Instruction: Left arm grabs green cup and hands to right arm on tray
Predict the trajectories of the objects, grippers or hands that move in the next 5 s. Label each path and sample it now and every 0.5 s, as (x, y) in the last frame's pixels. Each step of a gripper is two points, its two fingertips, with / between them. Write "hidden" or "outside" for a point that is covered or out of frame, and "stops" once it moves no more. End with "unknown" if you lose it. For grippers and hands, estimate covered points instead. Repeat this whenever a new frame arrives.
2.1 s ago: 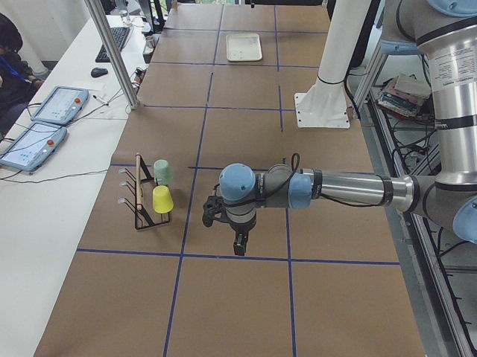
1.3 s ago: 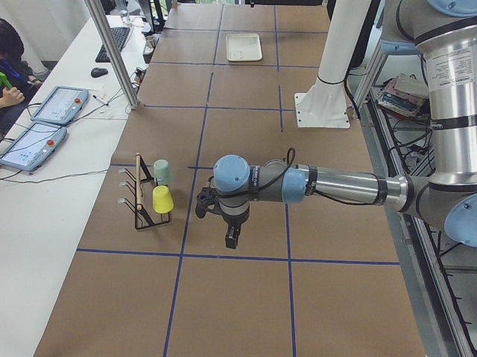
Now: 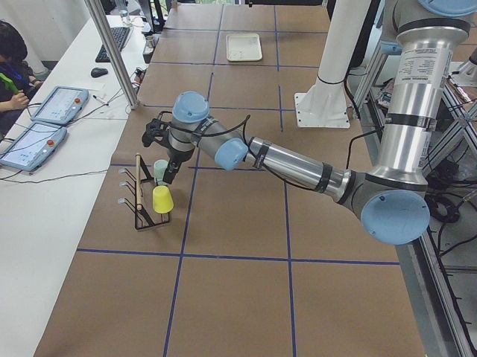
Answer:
robot's left gripper: (169, 181)/(180, 160) (164, 167)/(168, 148) (162, 167)/(165, 150) (162, 171)/(165, 155) (161, 175)/(164, 159) (160, 176)/(162, 161) (158, 179)/(161, 163) (158, 178)/(161, 162) (158, 176)/(160, 164) (157, 174)/(160, 163) (156, 169)/(159, 157)

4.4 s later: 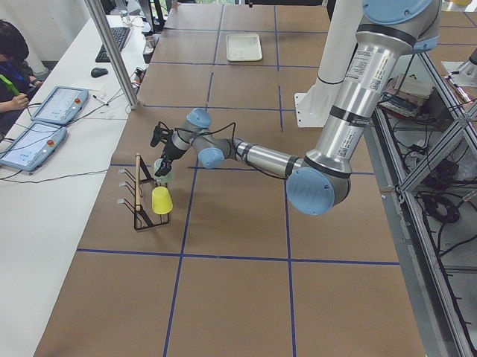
pale green cup: (162, 171) (160, 166) (157, 160) (165, 147) (176, 131) hidden hidden hidden hidden hidden (245, 58)
robot's left gripper: (157, 175)/(160, 164) (157, 170)/(160, 158) (151, 165)/(155, 154) (156, 146)/(160, 136) (169, 136)/(170, 123) (189, 119)/(186, 105) (207, 100)/(203, 86) (223, 87)/(219, 73) (233, 79)/(228, 65) (237, 70)/(233, 56) (241, 68)/(237, 54)
robot's right gripper: (252, 9)/(250, 2) (252, 9)/(250, 2) (252, 9)/(250, 2) (251, 8)/(248, 2) (244, 8)/(242, 2) (236, 13)/(235, 10) (232, 14)/(231, 16) (234, 14)/(233, 22) (245, 19)/(244, 33) (255, 25)/(255, 41) (258, 28)/(258, 45)

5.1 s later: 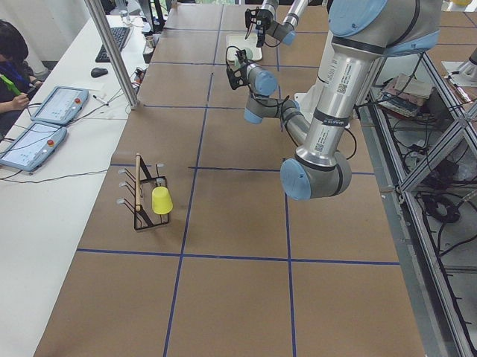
pale green cup: (245, 58) (249, 57) (253, 56) stops
robot's left gripper: (241, 68)/(237, 54) (246, 70)/(243, 56) (249, 68)/(246, 55) (251, 67)/(247, 54) stops
robot's right gripper: (257, 29)/(258, 46) (251, 32)/(252, 49) (246, 35)/(248, 52) (245, 35)/(247, 52) (245, 35)/(247, 52) (247, 36)/(249, 53) (248, 37)/(250, 53) (248, 41)/(249, 51) (248, 44)/(249, 50) stops

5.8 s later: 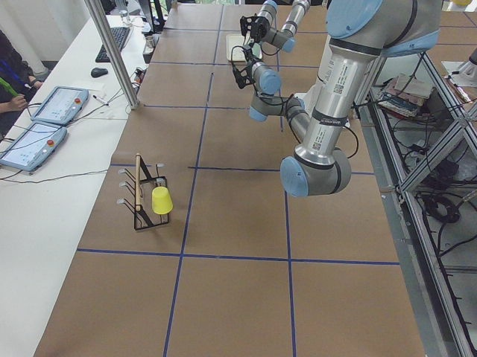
pale green cup: (253, 52) (246, 56) (239, 54) (231, 42) (223, 30) (230, 19) (237, 19) (243, 22) (243, 33) (243, 38) (244, 41)
robot's left gripper: (250, 68)/(244, 50) (233, 72)/(226, 54) (217, 100)/(212, 80) (201, 127)/(202, 108) (187, 165)/(195, 145) (186, 205)/(197, 183) (209, 238)/(217, 214) (212, 243)/(220, 218) stops
robot's right gripper: (250, 47)/(250, 47) (250, 50)/(250, 50) (232, 53)/(232, 53) (221, 45)/(221, 45) (224, 29)/(224, 29) (232, 21)/(232, 21) (242, 21)/(242, 21) (244, 26)/(244, 25) (244, 37)/(244, 37) (244, 43)/(244, 42) (242, 42)/(242, 37)

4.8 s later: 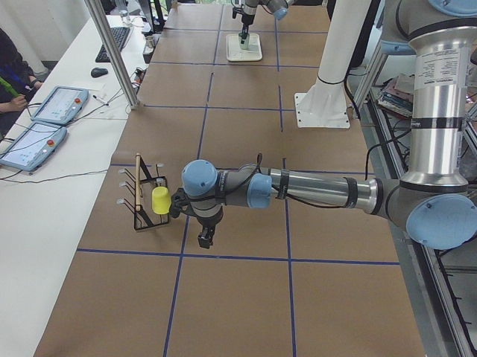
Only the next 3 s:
robot's left gripper: (210, 243)/(219, 218) (210, 242)/(218, 218) (211, 243)/(219, 218) (214, 249)/(221, 224) (213, 248)/(221, 223) (218, 252)/(226, 227) (218, 252)/(226, 227)
robot's right gripper: (243, 44)/(243, 41) (243, 34)/(242, 28) (246, 13)/(244, 6) (253, 8)/(251, 1) stops

